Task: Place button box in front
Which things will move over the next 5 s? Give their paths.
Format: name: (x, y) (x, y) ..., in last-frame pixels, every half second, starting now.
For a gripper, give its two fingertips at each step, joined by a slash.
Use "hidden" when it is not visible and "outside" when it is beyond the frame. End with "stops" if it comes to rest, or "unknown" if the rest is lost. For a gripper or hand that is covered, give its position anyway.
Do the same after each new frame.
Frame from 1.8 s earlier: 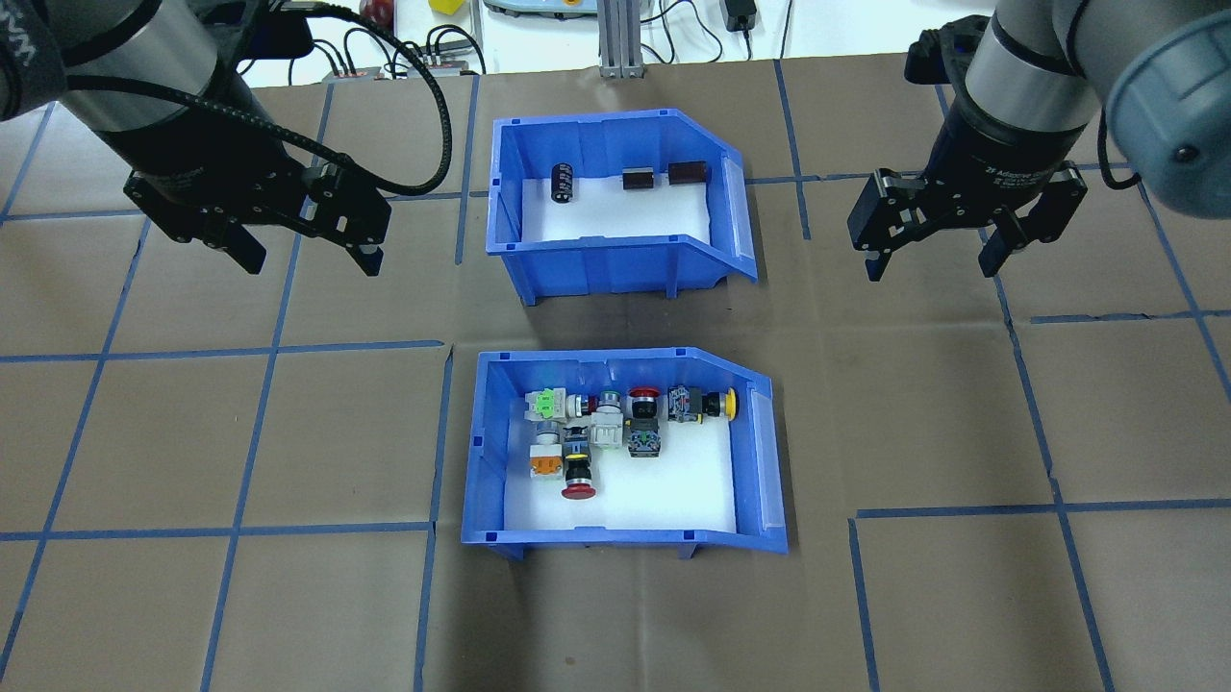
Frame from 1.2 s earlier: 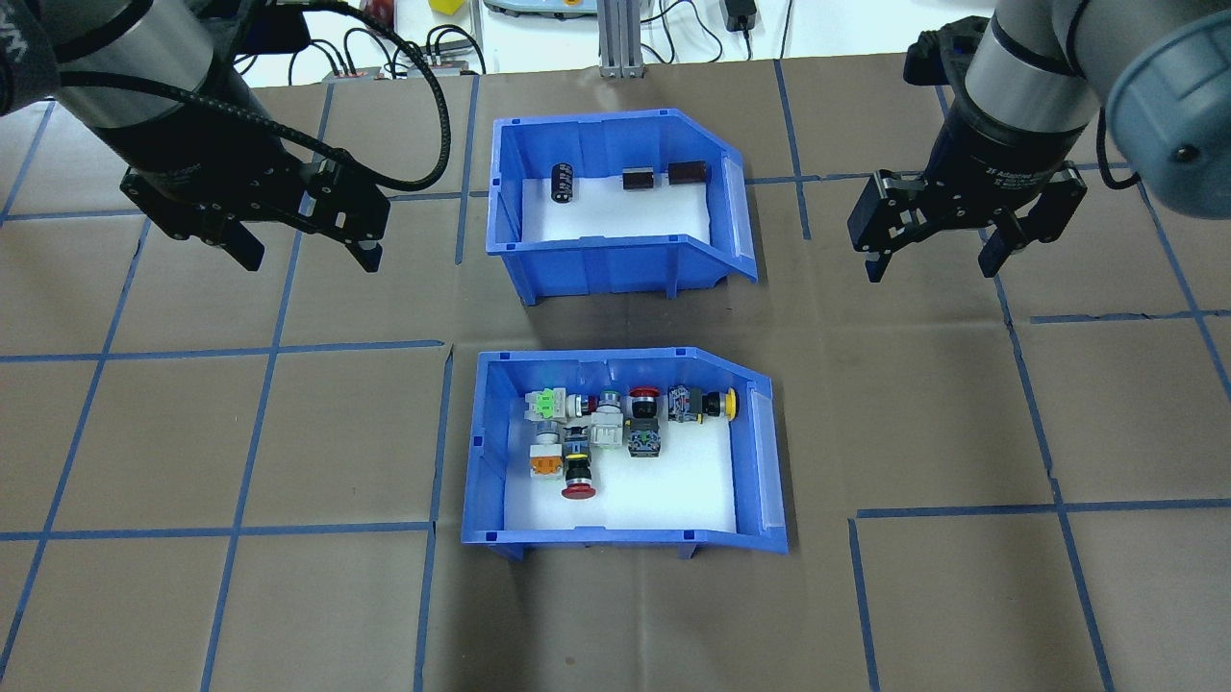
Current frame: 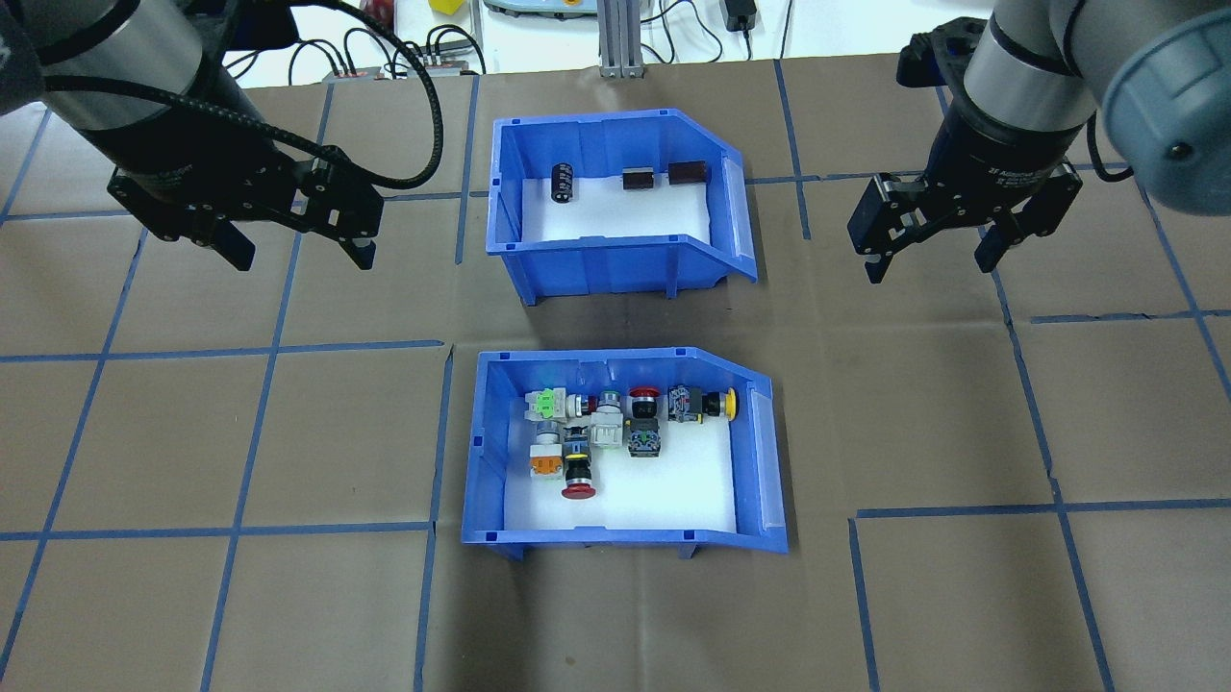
blue bin with dark capacitors: (619, 204) (619, 204) (619, 204) (619, 204) (619, 204) (619, 204) (619, 204) (619, 204) (640, 183) (664, 157) (776, 108)
robot's left gripper: (254, 260)/(365, 259) (251, 314)/(369, 290) (299, 512)/(396, 427) (382, 656)/(437, 543) (448, 667)/(474, 551) (482, 611)/(497, 509) (510, 597)/(518, 501) (569, 587)/(573, 494) (597, 561)/(600, 478) (615, 544)/(617, 521) (630, 539)/(630, 539)
robot's right gripper: (875, 276)/(978, 266) (872, 264)/(962, 235) (879, 252)/(936, 197) (812, 216)/(846, 153) (652, 196)/(669, 132) (582, 228)/(592, 166) (589, 273)/(595, 213) (588, 277)/(591, 256) (587, 260)/(588, 254) (612, 205)/(613, 200) (736, 157)/(736, 152)

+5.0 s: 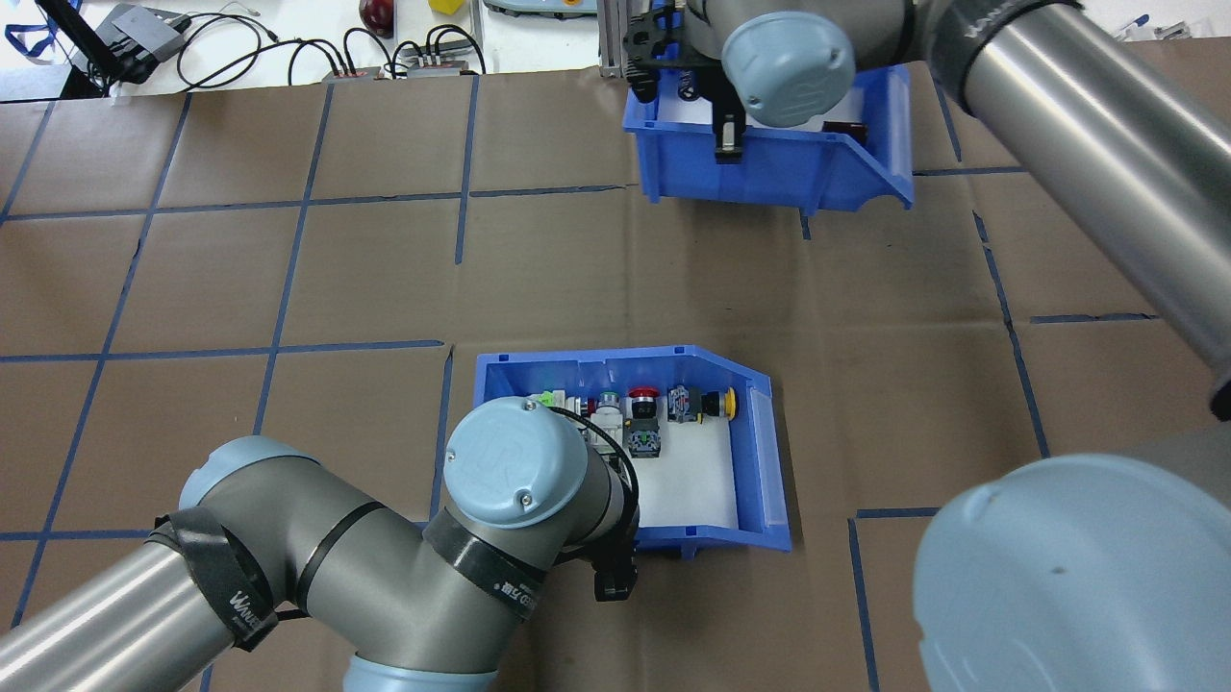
blue bin with push buttons: (625, 450) (597, 391) (568, 310) (592, 246) (631, 187) (656, 193) (658, 208) stops
blue bin with dark capacitors: (769, 108) (912, 120) (989, 174) (1013, 197) (1025, 210) (1029, 221) (1029, 232) (1028, 254) (1021, 330) (989, 365) (944, 391)
robot's left gripper: (631, 539)/(631, 539) (605, 484)/(605, 484) (552, 377)/(552, 377) (597, 259)/(597, 259) (638, 224)/(638, 224) (661, 247)/(661, 236) (644, 273)/(647, 210) (591, 258)/(613, 192) (435, 229)/(502, 174) (238, 227)/(345, 193) (109, 279)/(229, 269)
robot's right gripper: (728, 158)/(728, 152) (879, 165)/(878, 160) (974, 226)/(972, 220) (1026, 270)/(1023, 264) (1035, 274)/(1031, 267) (1034, 285)/(1031, 278) (1033, 292)/(1029, 286) (1030, 320)/(1026, 313) (1013, 409)/(1011, 401) (955, 449)/(953, 441) (905, 478)/(903, 469)

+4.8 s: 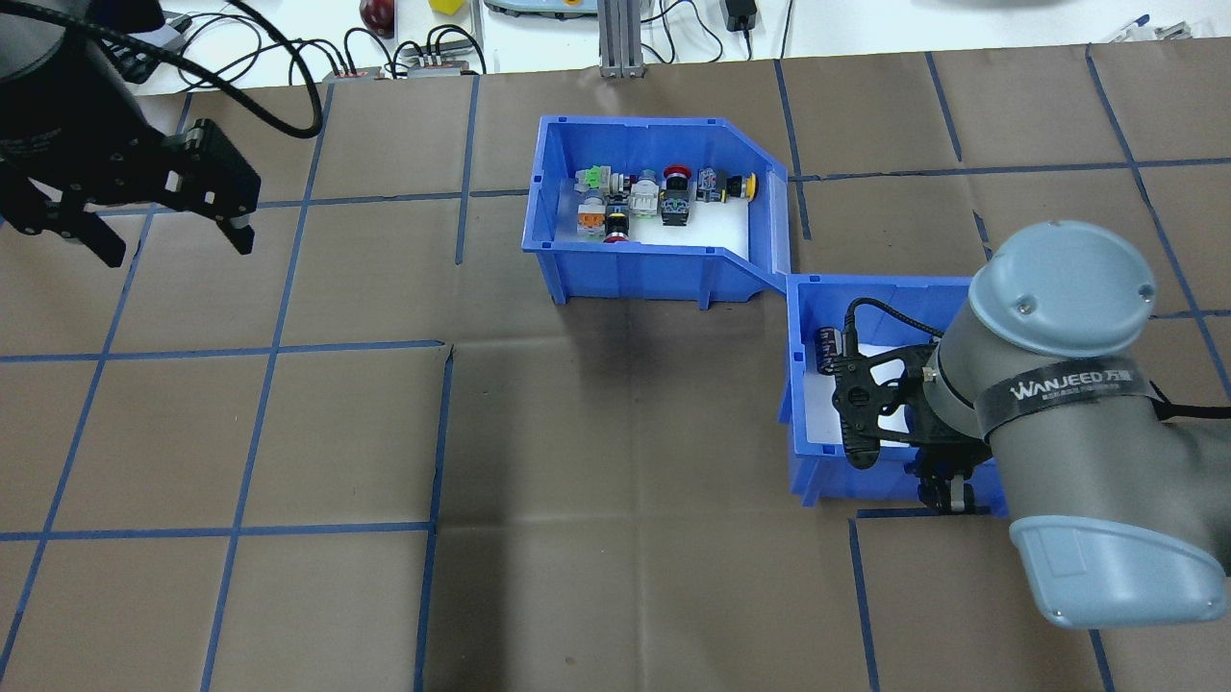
blue bin with dark capacitors: (946, 388) (899, 395) (811, 410) (740, 440) (710, 458) (709, 468) stops
robot's left gripper: (130, 254)/(249, 242) (125, 342)/(242, 332) (162, 382)/(274, 370) (172, 378)/(283, 364) (173, 378)/(284, 364) (173, 383)/(284, 369) (171, 384)/(283, 370) (166, 380)/(277, 368) (162, 387)/(275, 375) stops
robot's right gripper: (916, 472)/(915, 464) (852, 486)/(850, 476) (740, 509)/(739, 499) (697, 541)/(695, 530) (688, 587)/(677, 507) (679, 583)/(671, 490) (684, 558)/(676, 458) (773, 464)/(778, 366) (882, 340)/(928, 258) (911, 283)/(999, 234) (915, 280)/(1025, 270)

